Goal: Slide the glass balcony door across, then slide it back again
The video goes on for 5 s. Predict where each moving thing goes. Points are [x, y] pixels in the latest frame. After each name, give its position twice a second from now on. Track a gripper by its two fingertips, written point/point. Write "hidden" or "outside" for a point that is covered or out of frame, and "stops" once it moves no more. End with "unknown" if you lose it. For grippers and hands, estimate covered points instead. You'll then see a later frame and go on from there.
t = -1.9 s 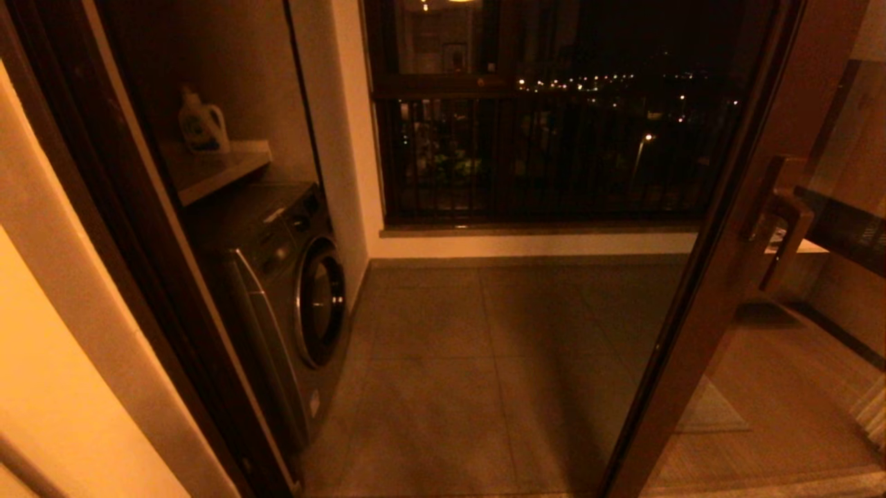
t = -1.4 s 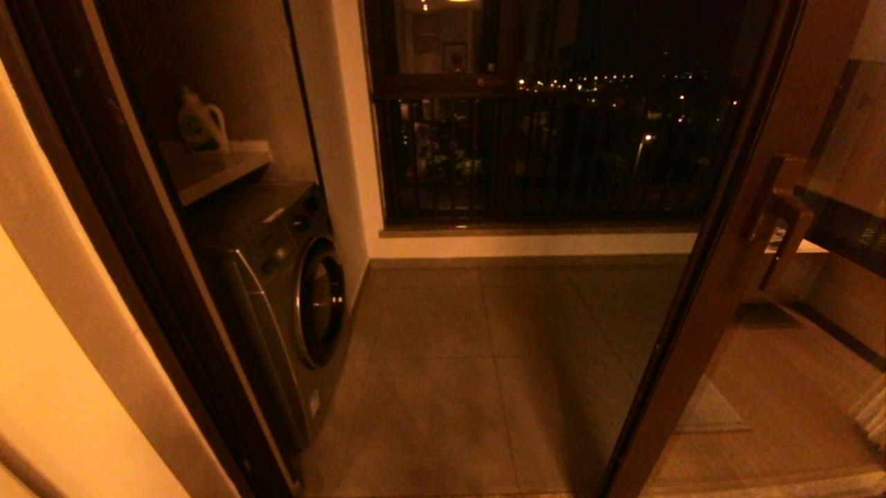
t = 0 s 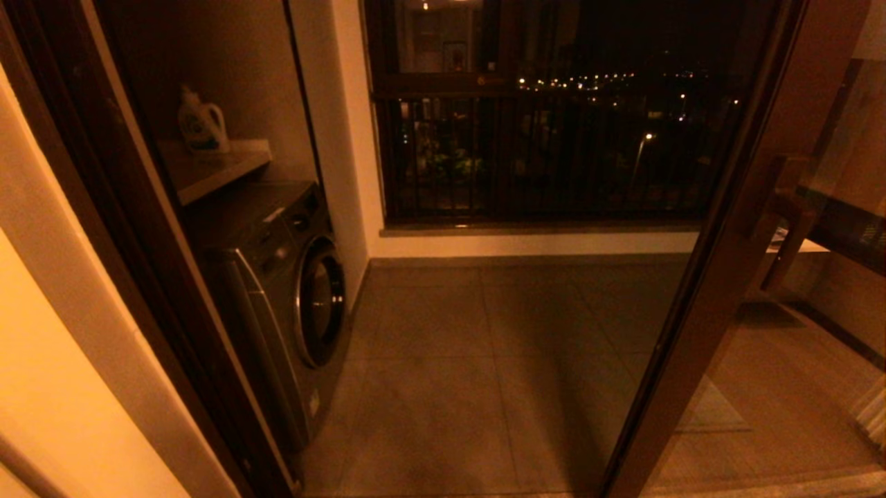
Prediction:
sliding glass door: [786, 284] [786, 284] [786, 284] [786, 284] [786, 284] [786, 284] [780, 282] [766, 278] [750, 272] [739, 268] [728, 265]
robot's right gripper: outside [859, 213]/[862, 213] [845, 211]/[848, 211] [804, 206]/[806, 207] [791, 205]/[793, 205] [768, 205]/[770, 205] [746, 205]/[748, 205] [718, 205]/[720, 205] [684, 210]/[686, 210] [653, 202]/[654, 202] [620, 205]/[622, 205]

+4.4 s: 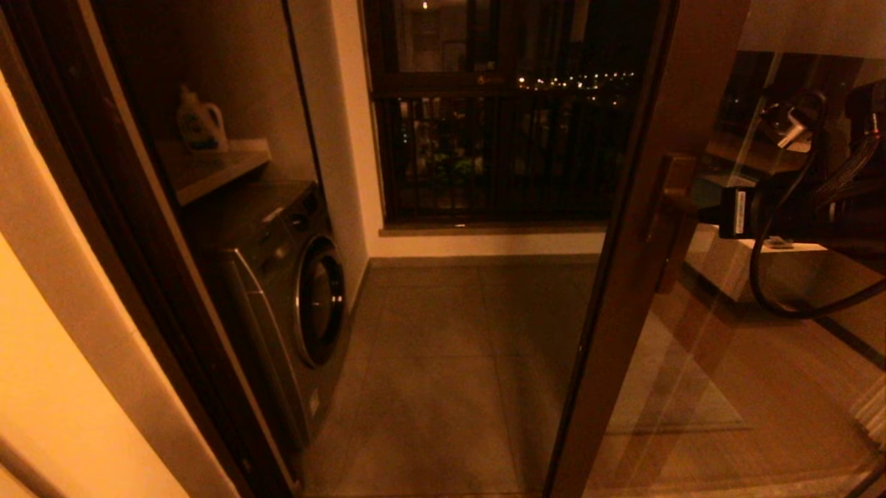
sliding glass door: [741, 268] [730, 265] [719, 262] [704, 258] [689, 254] [680, 251] [673, 249] [661, 247] [647, 244] [635, 242] [623, 239]
robot's right gripper: [659, 205]/[661, 205] [625, 203]/[627, 203] [594, 207]/[595, 206] [558, 205]/[560, 205] [529, 213]/[531, 212] [505, 206]/[507, 206] [481, 208]/[483, 207] [454, 217]/[456, 216] [426, 207]/[428, 207] [391, 218]/[393, 218] [364, 216]/[366, 215]

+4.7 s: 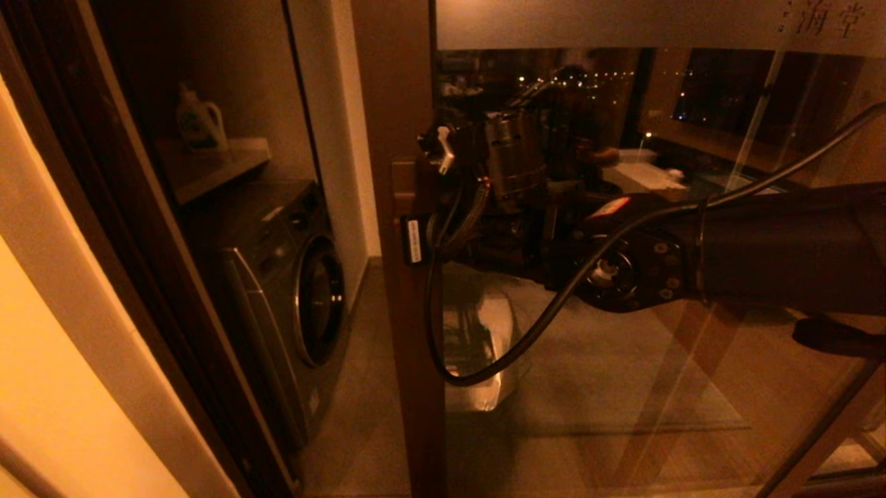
sliding glass door: [631, 241] [619, 239] [608, 237] [597, 235] stops
robot's right gripper: [382, 219]/[384, 218] [353, 217]/[355, 217] [339, 229]/[341, 228] [386, 234]/[389, 233] [585, 199]/[588, 198] outside outside outside outside stops

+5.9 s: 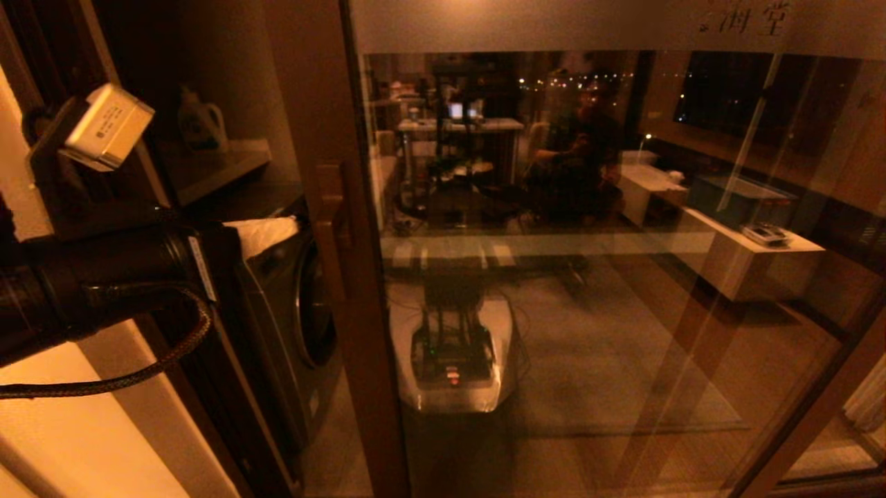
sliding glass door: [597, 235] [597, 235] [597, 235] [596, 235] [595, 234] [594, 234] [585, 233] [574, 231] [561, 229] [548, 227] [537, 225]
robot's left gripper: [302, 207]/[304, 208] [367, 208]/[369, 208] [387, 202]/[389, 202] [380, 206]/[382, 206] [359, 208]/[362, 208] [346, 207]/[349, 207] [331, 207]/[333, 207] [314, 204]/[316, 204] [283, 204]/[285, 205] [265, 207]/[267, 207] [245, 204]/[247, 204]

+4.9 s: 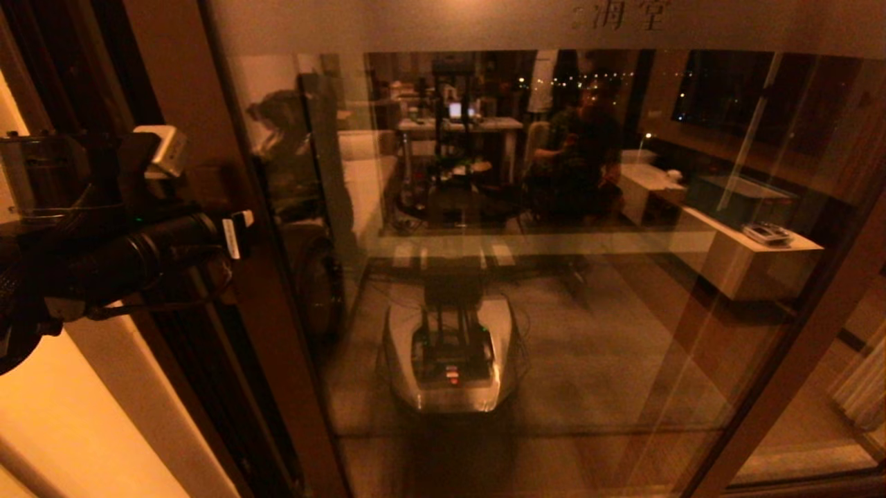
sliding glass door: [539, 225] [534, 225] [526, 224] [514, 222] [509, 221] [504, 221] [493, 221] [483, 220] [481, 220] stops
robot's left gripper: [251, 204]/[253, 204] [224, 201]/[227, 201] [212, 204]/[214, 204] [199, 205]/[202, 205] [186, 208]/[189, 208] [174, 209]/[176, 209] [164, 207]/[166, 207] [158, 206]/[161, 206] [149, 206]/[151, 206] [143, 207]/[146, 207] [132, 208]/[135, 209]

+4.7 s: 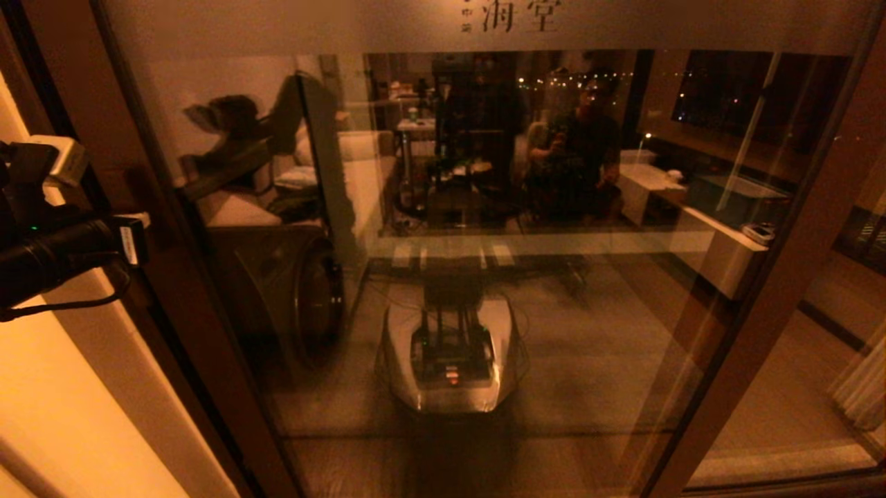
sliding glass door: [478, 220] [472, 220] [455, 219] stops
robot's left gripper: [138, 207]/[141, 207] [128, 209]/[130, 209] [118, 209]/[121, 209] [123, 200]/[126, 201] [97, 192]/[100, 192] [46, 254]/[48, 254] [76, 272]/[78, 272] [91, 274]/[93, 274] [125, 275]/[127, 275] [141, 273]/[143, 273] [157, 262]/[159, 262]

